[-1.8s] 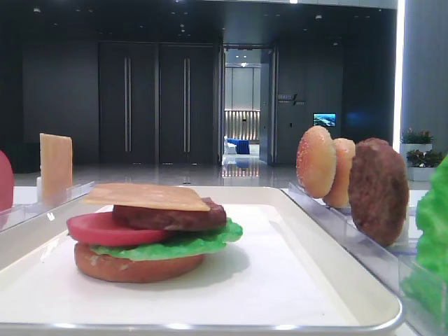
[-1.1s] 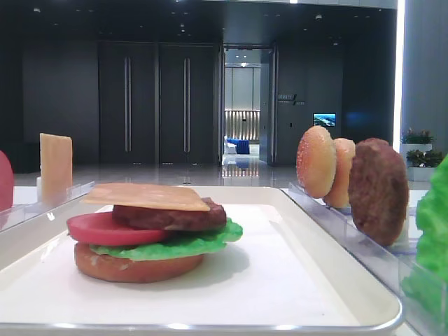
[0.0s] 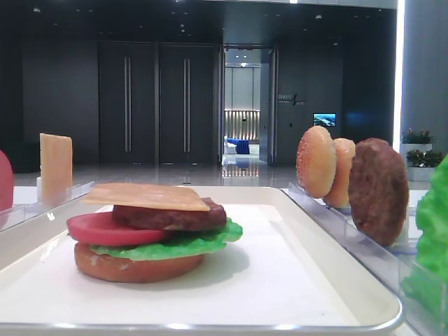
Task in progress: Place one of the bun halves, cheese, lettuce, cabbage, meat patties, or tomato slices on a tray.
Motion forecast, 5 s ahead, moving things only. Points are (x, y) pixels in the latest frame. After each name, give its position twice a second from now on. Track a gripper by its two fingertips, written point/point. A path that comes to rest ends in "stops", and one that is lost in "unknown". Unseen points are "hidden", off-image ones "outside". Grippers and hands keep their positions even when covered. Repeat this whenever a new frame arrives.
sesame top bun: (316, 162) (316, 162) (316, 162) (316, 162) (316, 162) (316, 162) (316, 162) (315, 160) (299, 112) (279, 74) (272, 72)
robot's right gripper: outside outside outside (336, 71)/(382, 78) (278, 92)/(322, 98) (289, 128)/(332, 129) (293, 149)/(326, 150) (305, 152)/(318, 152) (285, 92)/(299, 94) (265, 53)/(279, 57) (248, 18)/(269, 24)

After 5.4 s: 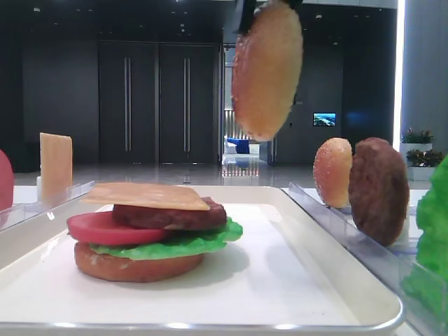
sesame top bun: (267, 71) (158, 62) (134, 79) (138, 122) (135, 144) (128, 155) (123, 167) (123, 174) (132, 179) stops
orange cheese slice: (145, 197) (145, 197) (145, 197) (144, 196) (141, 196) (134, 191) (131, 190) (137, 196) stops
robot's right gripper: (224, 31)/(249, 39) (102, 3)/(124, 21) (124, 31)/(142, 51) (139, 78)/(156, 96) (126, 105)/(142, 122) (125, 121)/(141, 138) (123, 130)/(139, 146) (124, 132)/(157, 164) (163, 68)/(201, 108) (263, 26)/(306, 47) (380, 47)/(426, 50)

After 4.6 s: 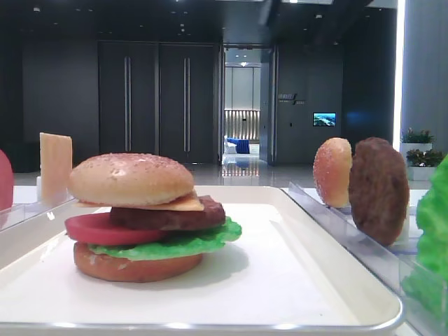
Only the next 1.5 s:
robot's right gripper: (285, 30)/(329, 46) (411, 50)/outside outside outside

